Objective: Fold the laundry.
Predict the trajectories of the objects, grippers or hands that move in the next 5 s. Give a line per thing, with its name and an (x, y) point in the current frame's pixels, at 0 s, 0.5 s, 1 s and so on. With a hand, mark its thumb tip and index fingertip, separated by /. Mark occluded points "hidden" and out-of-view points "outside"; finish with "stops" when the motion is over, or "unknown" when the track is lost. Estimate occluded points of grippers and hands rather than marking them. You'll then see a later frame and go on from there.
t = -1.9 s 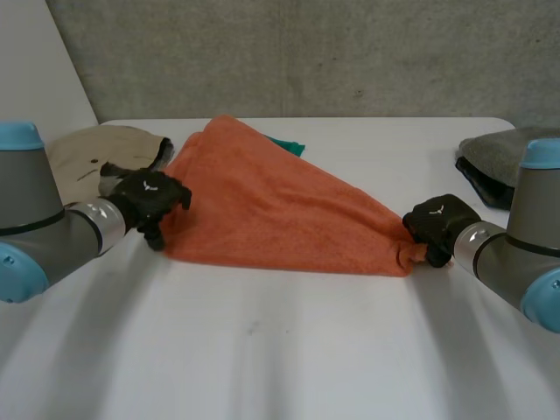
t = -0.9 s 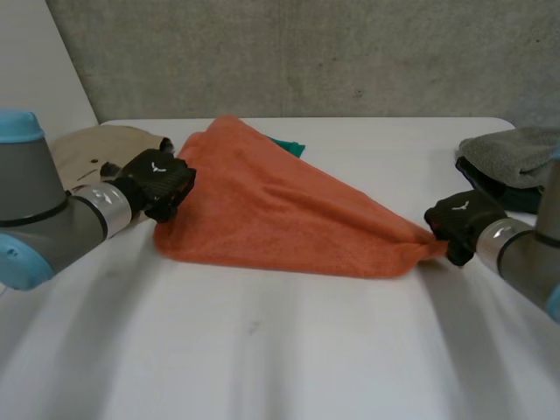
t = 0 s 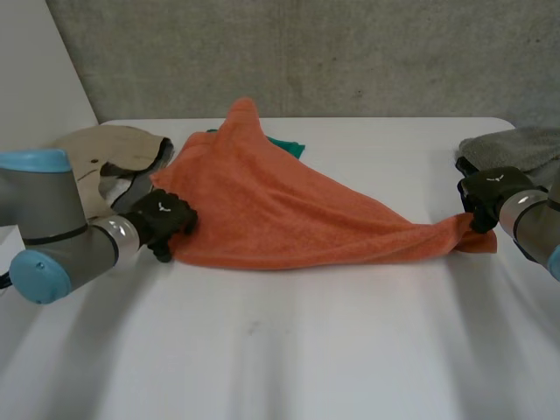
orange towel: (280, 208) (308, 221) (316, 235) (302, 243) (302, 243) (303, 243) (316, 97) (316, 173) (313, 204) (314, 205) (315, 218)
left robot hand: (165, 258)/(188, 231) (171, 211)/(185, 190) (193, 193)/(201, 176) (219, 207)/(226, 190) (217, 205)/(223, 188) (215, 206)/(222, 190) outside (237, 251)/(258, 205) (178, 243)/(206, 199) (178, 235)/(197, 206) (178, 250)/(190, 233)
right robot hand: (476, 228)/(468, 212) (518, 199)/(507, 182) (497, 174)/(486, 139) (438, 215)/(421, 152) (439, 277)/(419, 236) (451, 244)/(440, 230) outside (482, 240)/(473, 228) (498, 241)/(489, 228) (501, 245)/(493, 231) (512, 261)/(501, 247)

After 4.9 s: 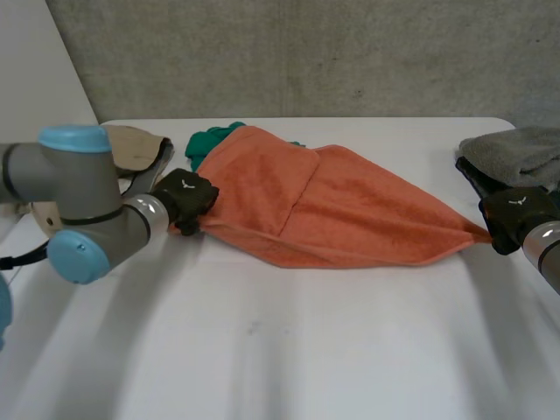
orange towel: (315, 207) (317, 262) (315, 39) (293, 203) (288, 212) (284, 222) (278, 219) (276, 214) (293, 256) (299, 266) (293, 248)
left robot hand: (192, 230)/(201, 214) (123, 329)/(145, 308) outside (123, 235)/(137, 218) (124, 248)/(140, 225) (126, 261)/(142, 232) (124, 272)/(140, 243) (117, 273)/(131, 252) (95, 317)/(112, 298) (107, 280)/(122, 261) (134, 215)/(152, 181)
right robot hand: (501, 249)/(492, 235) (556, 308)/(537, 296) outside (514, 243)/(501, 230) (485, 264)/(466, 236) (455, 286)/(431, 242) (448, 274)/(431, 239) (459, 260)/(449, 240) (520, 311)/(505, 297) (514, 279)/(497, 265) (470, 217)/(452, 183)

